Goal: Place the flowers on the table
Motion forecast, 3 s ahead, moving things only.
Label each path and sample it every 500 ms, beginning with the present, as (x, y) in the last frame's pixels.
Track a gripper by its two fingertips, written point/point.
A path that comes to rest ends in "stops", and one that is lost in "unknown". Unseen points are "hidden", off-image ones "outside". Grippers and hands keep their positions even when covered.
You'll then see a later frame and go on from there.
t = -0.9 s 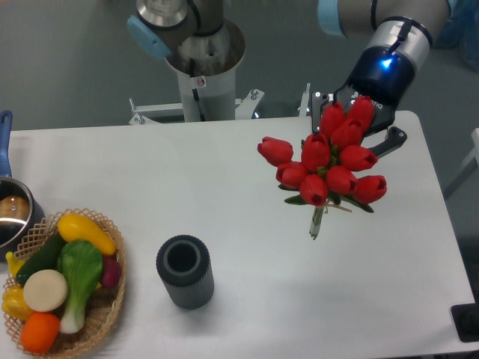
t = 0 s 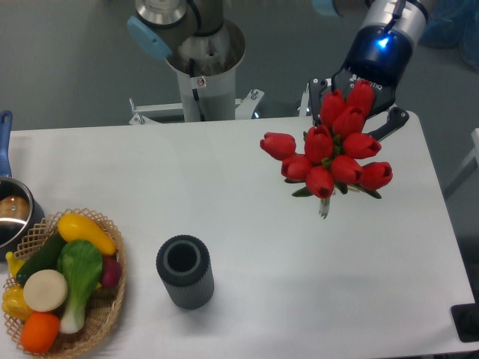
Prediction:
red tulip bouquet: (333, 147) (321, 179) (310, 212) (308, 236) (305, 254) (302, 261) (300, 266)
black two-finger gripper: (329, 147)/(346, 151) (321, 171)/(336, 175) (314, 195)/(327, 200) (308, 223)/(320, 229) (303, 243)/(314, 249) (300, 251)/(311, 257) (299, 255)/(310, 261)

